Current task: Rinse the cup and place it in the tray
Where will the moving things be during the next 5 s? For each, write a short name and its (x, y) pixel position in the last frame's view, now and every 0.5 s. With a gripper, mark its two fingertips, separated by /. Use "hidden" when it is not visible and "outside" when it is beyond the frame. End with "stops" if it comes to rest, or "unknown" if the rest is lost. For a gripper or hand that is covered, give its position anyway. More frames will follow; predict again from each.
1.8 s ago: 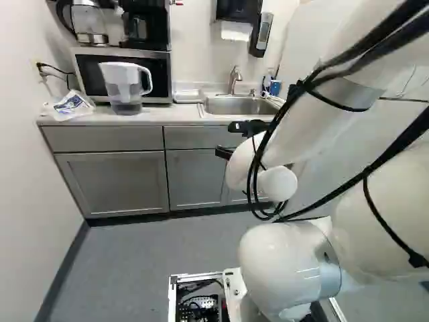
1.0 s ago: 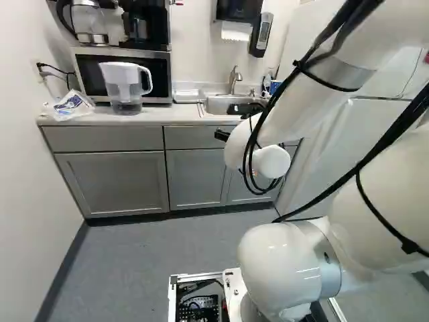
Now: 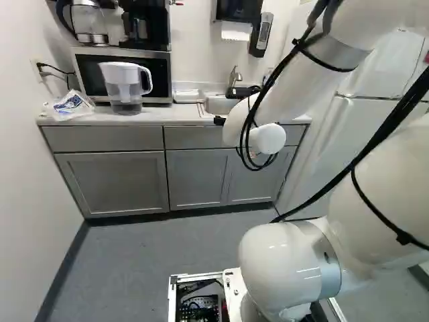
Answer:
black robot gripper: (216, 119)/(252, 119) (216, 114)/(252, 114) (216, 108)/(252, 108) (216, 104)/(252, 104) (218, 100)/(253, 100) (219, 96)/(255, 96) (222, 91)/(257, 91) (225, 84)/(260, 84) (227, 76)/(262, 77) (230, 68)/(264, 69) (231, 66)/(265, 67)

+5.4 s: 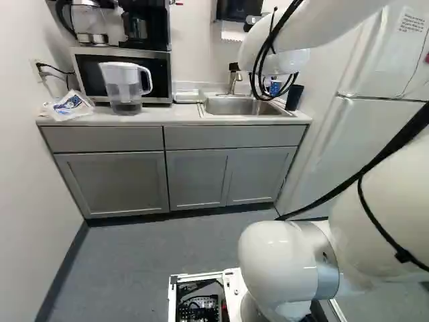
dark blue cup: (294, 97) (297, 99) (300, 100) (299, 102) (297, 104) (295, 106) (298, 109) (301, 112) stops
metal faucet handle: (235, 70) (235, 70) (234, 70) (229, 71) (223, 72) (218, 72) stops

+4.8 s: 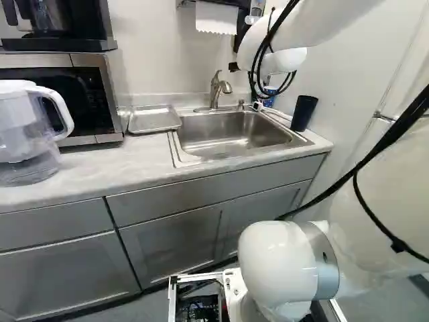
black robot gripper: (230, 66)/(263, 67) (228, 66)/(261, 67) (227, 66)/(258, 67) (223, 68)/(253, 69) (219, 71)/(248, 72) (217, 70)/(245, 71) (217, 67)/(244, 68) (218, 66)/(246, 67) (220, 65)/(247, 66) (229, 66)/(257, 66) (231, 67)/(261, 67)

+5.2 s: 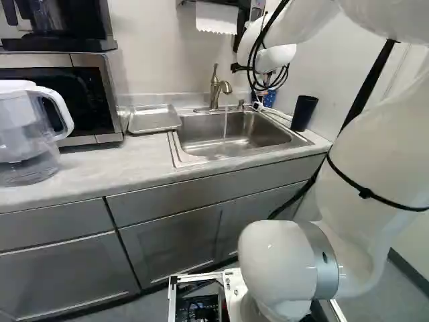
black robot gripper: (232, 67)/(262, 68) (229, 68)/(261, 68) (227, 70)/(260, 70) (225, 73)/(258, 73) (222, 79)/(256, 79) (221, 85)/(255, 85) (221, 91)/(255, 91) (221, 97)/(256, 96) (224, 100)/(259, 99) (232, 101)/(267, 100) (243, 100)/(277, 100)

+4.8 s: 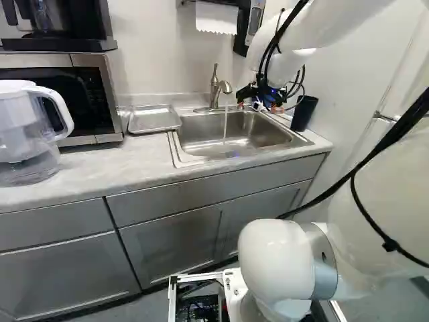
black robot gripper: (239, 101)/(273, 100) (245, 98)/(279, 100) (248, 97)/(282, 101) (256, 96)/(289, 103) (270, 94)/(300, 105) (283, 92)/(310, 108) (290, 91)/(316, 110) (291, 91)/(316, 109) (289, 94)/(319, 106) (288, 98)/(320, 103) (288, 99)/(320, 104)

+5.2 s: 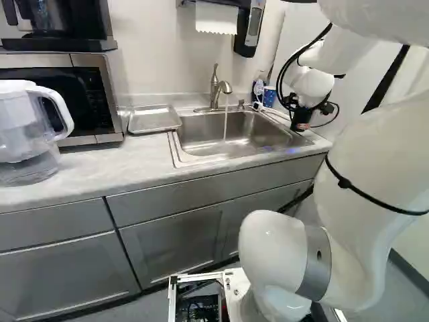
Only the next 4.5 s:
dark blue cup: (304, 113) (304, 113) (304, 113) (303, 113) (301, 113) (301, 110) (301, 105) (298, 102) (290, 101) (278, 102)
black robot gripper: (288, 99)/(320, 104) (287, 106)/(319, 110) (287, 107)/(317, 111) (288, 107)/(316, 111) (289, 106)/(314, 110) (291, 104)/(313, 108) (291, 98)/(313, 102) (287, 94)/(310, 99) (280, 94)/(302, 99) (269, 94)/(291, 99)

